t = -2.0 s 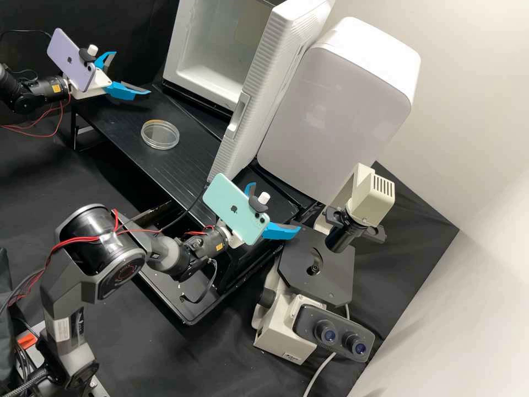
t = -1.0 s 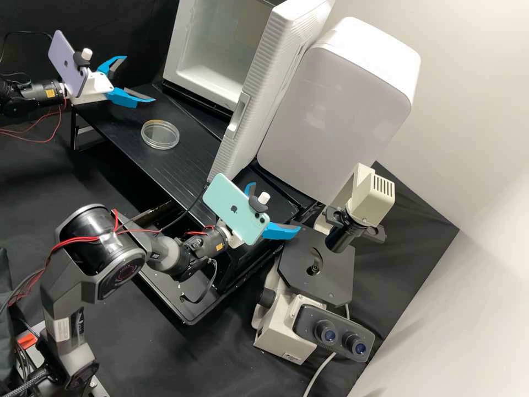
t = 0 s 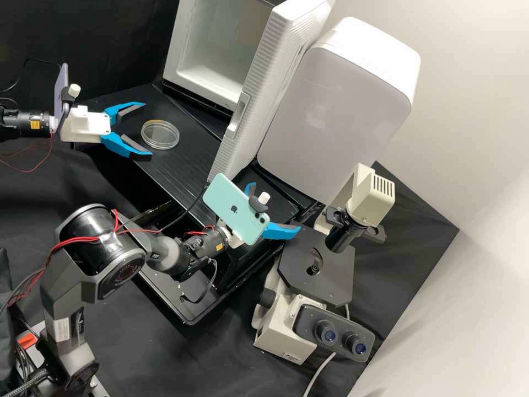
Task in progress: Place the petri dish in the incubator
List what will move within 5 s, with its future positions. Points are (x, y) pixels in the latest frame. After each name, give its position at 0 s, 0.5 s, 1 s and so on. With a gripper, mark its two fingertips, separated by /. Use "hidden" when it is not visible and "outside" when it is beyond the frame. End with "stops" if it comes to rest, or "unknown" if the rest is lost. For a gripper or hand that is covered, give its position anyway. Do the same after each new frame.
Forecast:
left gripper: (145, 104)/(153, 155) (136, 104)/(150, 151) (139, 114)/(152, 161) (141, 121)/(153, 166) (134, 116)/(150, 156) (128, 113)/(146, 153) (129, 112)/(148, 154) (134, 110)/(154, 154) (140, 105)/(162, 153) (147, 108)/(169, 152) (149, 111)/(171, 152)

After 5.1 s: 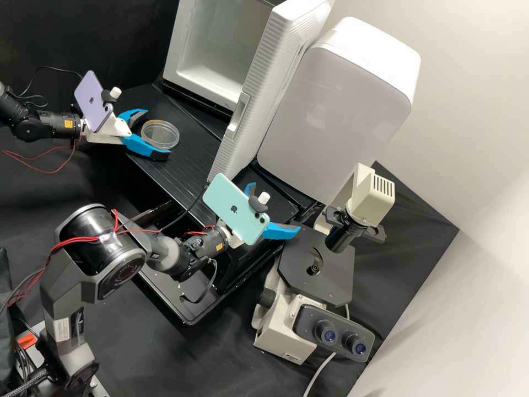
left gripper: (149, 111)/(171, 152) (152, 111)/(174, 153) (154, 111)/(176, 153) (155, 110)/(176, 153) (155, 110)/(176, 153) (155, 111)/(176, 153) stops

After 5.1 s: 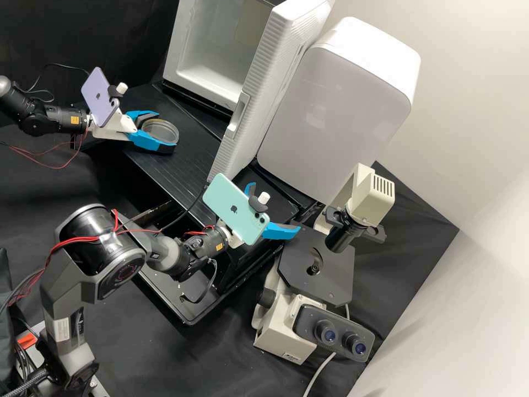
clear petri dish: (160, 133) (163, 108) (170, 101) (193, 84) (209, 79) (219, 78) (225, 85) (227, 90) (225, 85) (222, 79) (220, 77)
left gripper: (159, 113)/(177, 145) (163, 89)/(181, 121) (170, 81)/(188, 114) (190, 65)/(211, 97) (203, 60)/(229, 89) (211, 61)/(239, 87) (217, 69)/(245, 96) (220, 75)/(247, 102) (217, 70)/(245, 94) (214, 66)/(242, 85) (212, 65)/(241, 82)

